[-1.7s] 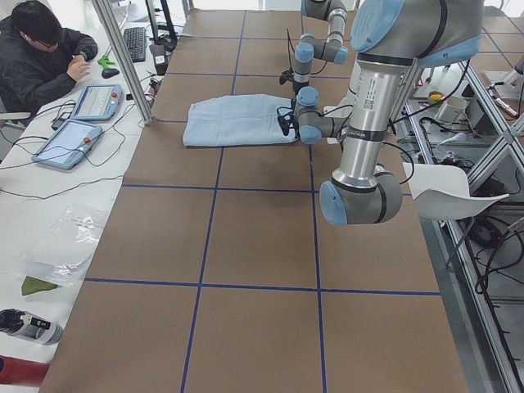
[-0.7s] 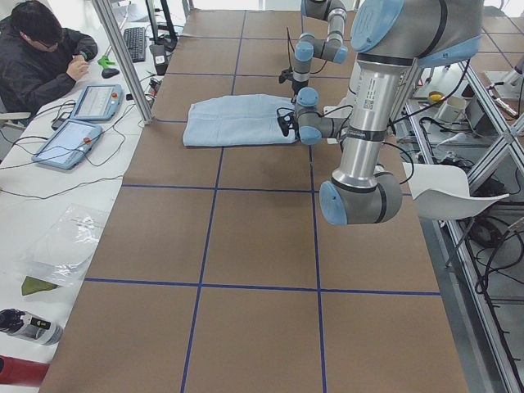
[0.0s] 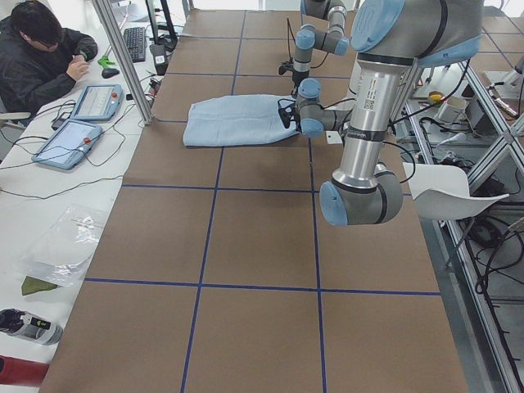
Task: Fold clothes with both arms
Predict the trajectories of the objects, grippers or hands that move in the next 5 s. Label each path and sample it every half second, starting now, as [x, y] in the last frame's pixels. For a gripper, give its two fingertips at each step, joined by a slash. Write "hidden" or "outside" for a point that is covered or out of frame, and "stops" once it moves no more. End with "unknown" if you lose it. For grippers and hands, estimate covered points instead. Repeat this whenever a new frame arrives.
light blue garment: [242, 120] [255, 120] [268, 120] [278, 120] [278, 120] [271, 122] [264, 124] [261, 125] stops
robot's left gripper: [297, 131]/[297, 130] [305, 119]/[305, 119] [324, 110]/[324, 110] [336, 105]/[336, 105] [329, 104]/[329, 104] [299, 102]/[298, 102] [275, 107]/[274, 107] [260, 112]/[260, 112] [245, 120]/[245, 120] [237, 131]/[237, 130] [236, 131]/[236, 131]
robot's right gripper: [297, 105]/[297, 105] [306, 97]/[306, 97] [319, 89]/[319, 89] [324, 84]/[324, 84] [316, 86]/[316, 86] [296, 83]/[296, 83] [272, 82]/[272, 82] [256, 88]/[256, 88] [246, 97]/[246, 97] [245, 103]/[245, 103] [244, 104]/[244, 103]

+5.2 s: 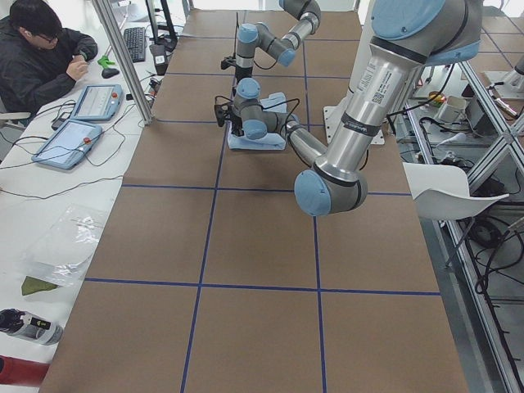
robot's left gripper: [234, 132]/[234, 131] [228, 144]/[224, 131] [221, 150]/[216, 132] [219, 153]/[214, 134] stops
robot's right gripper: [240, 104]/[243, 102] [244, 108]/[251, 100] [258, 126]/[260, 115] [248, 130]/[249, 118] [229, 128]/[229, 116] [215, 118]/[216, 107] [226, 120]/[225, 109] [238, 126]/[237, 114] [238, 126]/[238, 114] [236, 125]/[236, 113] [227, 123]/[228, 111]

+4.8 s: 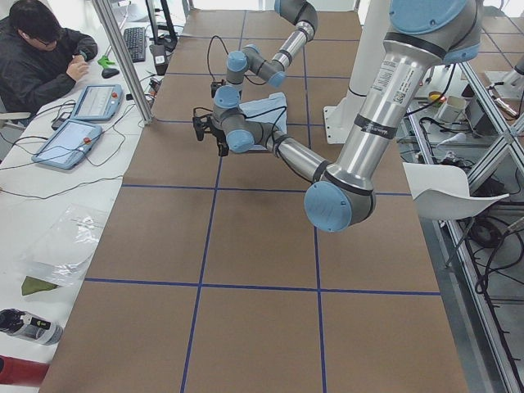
robot's left gripper: [221, 154]/[215, 136] [218, 154]/[213, 135] [199, 166]/[199, 146] [184, 207]/[193, 187] [199, 258]/[211, 233] [208, 277]/[218, 251] [209, 273]/[217, 246] [212, 281]/[221, 253] [212, 287]/[222, 259] [216, 290]/[225, 262] [217, 290]/[226, 262]
robot's right gripper: [231, 123]/[231, 112] [216, 112]/[217, 100] [208, 68]/[209, 59] [219, 34]/[218, 26] [240, 18]/[238, 11] [252, 14]/[250, 7] [253, 14]/[253, 8] [256, 10]/[257, 4] [260, 11]/[261, 5] stops

